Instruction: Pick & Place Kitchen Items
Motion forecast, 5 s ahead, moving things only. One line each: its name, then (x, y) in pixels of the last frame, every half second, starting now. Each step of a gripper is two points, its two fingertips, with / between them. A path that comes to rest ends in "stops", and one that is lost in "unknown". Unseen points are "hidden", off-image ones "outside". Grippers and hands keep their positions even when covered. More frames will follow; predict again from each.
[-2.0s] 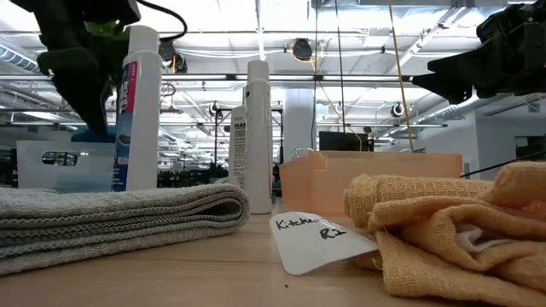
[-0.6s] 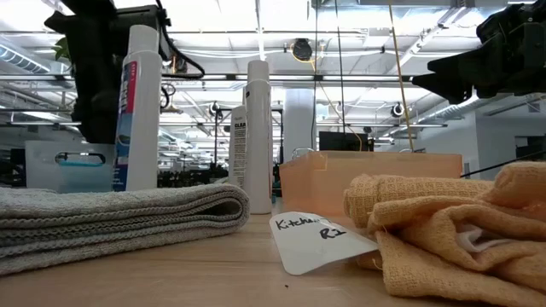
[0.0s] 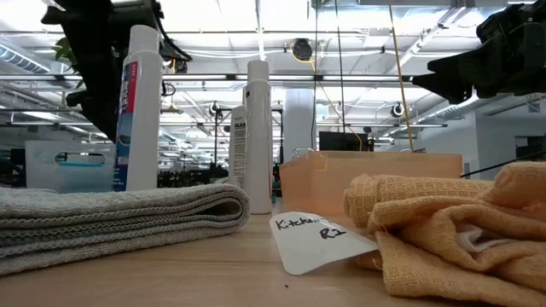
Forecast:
translucent white bin: (86, 172) (117, 173) (122, 173) stops
blue sponge: (90, 177) (116, 177) stops
white bottle with dark label: (248, 148) (248, 148) (248, 148) (248, 148) (248, 148) (248, 148) (248, 148) (248, 148) (257, 147) (272, 147) (273, 147)
robot's left gripper: (119, 146)/(139, 150) (150, 163)/(167, 168) (153, 149)/(170, 151) (179, 121)/(195, 114) (186, 116)/(201, 109) (188, 115)/(203, 107) (189, 114)/(203, 107) (219, 100)/(231, 86) (249, 132)/(261, 118) (263, 161)/(276, 156) (253, 192)/(265, 192)

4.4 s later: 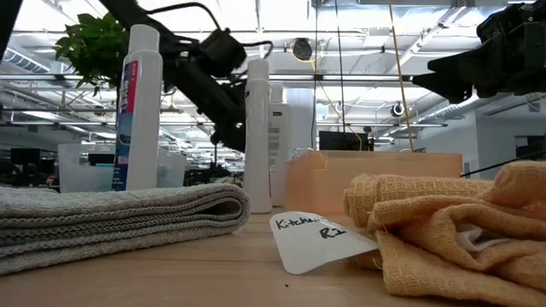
blue sponge: (120, 177) (120, 177) (120, 177) (120, 177) (118, 177) (109, 177) stops
robot's left gripper: (264, 158)/(276, 151) (252, 188)/(265, 188) (243, 203)/(255, 204) (241, 206)/(245, 207) (228, 199)/(229, 199) (229, 180)/(231, 181) (232, 207)/(231, 212) (233, 208)/(233, 208) (234, 180)/(234, 180) (218, 133)/(218, 133) (154, 115)/(154, 115)

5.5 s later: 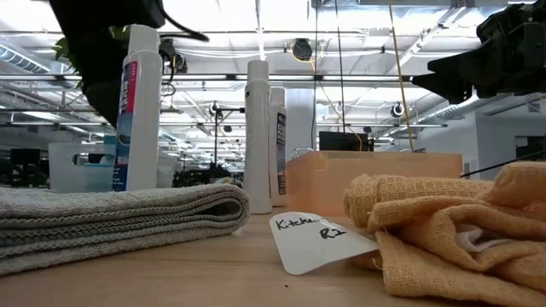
blue sponge: (126, 150) (113, 167) stops
robot's left gripper: (128, 142)/(128, 142) (129, 170)/(129, 171) (131, 169)/(131, 172) (147, 145)/(150, 145) (163, 76)/(164, 71) (146, 74)/(146, 66) (143, 94)/(143, 86) (142, 99)/(141, 92) (143, 111)/(141, 104) stops
robot's right gripper: (429, 76)/(417, 90) (429, 76)/(417, 90) (429, 76)/(417, 89) (429, 76)/(417, 90) (429, 76)/(417, 89) (429, 76)/(417, 90) (429, 76)/(417, 90) (429, 76)/(417, 89) (429, 76)/(417, 90) (429, 76)/(417, 90) (433, 50)/(418, 73)

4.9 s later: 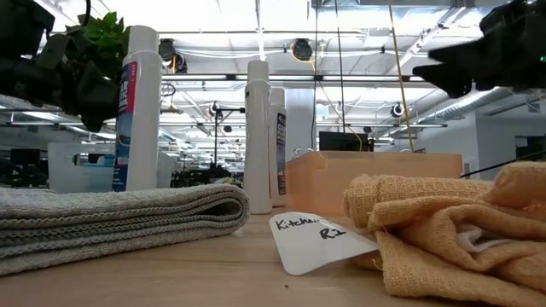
dark green sponge: hidden hidden hidden hidden hidden hidden hidden hidden (452, 39) (355, 116) (348, 162)
robot's right gripper: (430, 63)/(417, 80) (441, 9)/(423, 40) outside/(426, 21) (534, 41)/(513, 87) outside outside outside outside outside (363, 85)/(363, 85) (354, 137)/(354, 137)

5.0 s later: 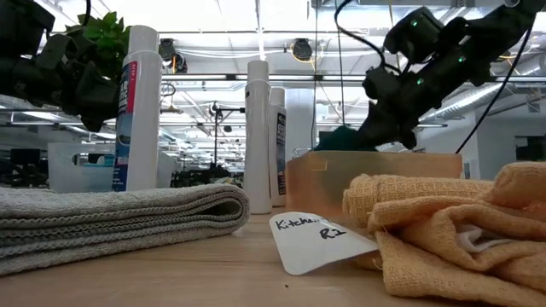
dark green sponge: (348, 162) (349, 168) (351, 173) (352, 177) (352, 177) (352, 177) (352, 177) (352, 179) (355, 184) stops
robot's right gripper: (354, 137)/(354, 137) (358, 160)/(358, 160) (348, 157)/(353, 160) (344, 131)/(349, 135) (341, 117)/(342, 120) (360, 175)/(360, 175) (335, 168)/(335, 168) (372, 177)/(372, 177) (356, 173)/(356, 173) (349, 116)/(349, 118) outside

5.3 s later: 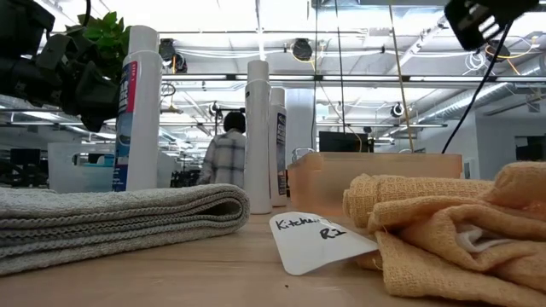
orange towel with tag: (465, 235) (463, 235) (456, 235) (449, 235) (368, 229) (368, 229) (376, 229) (386, 230) stops
robot's right gripper: outside outside (507, 37)/(494, 44) outside (430, 13)/(430, 13) (433, 133)/(433, 133) (495, 166)/(495, 166) (523, 52)/(523, 53) outside/(519, 99) outside (530, 101)/(534, 173)

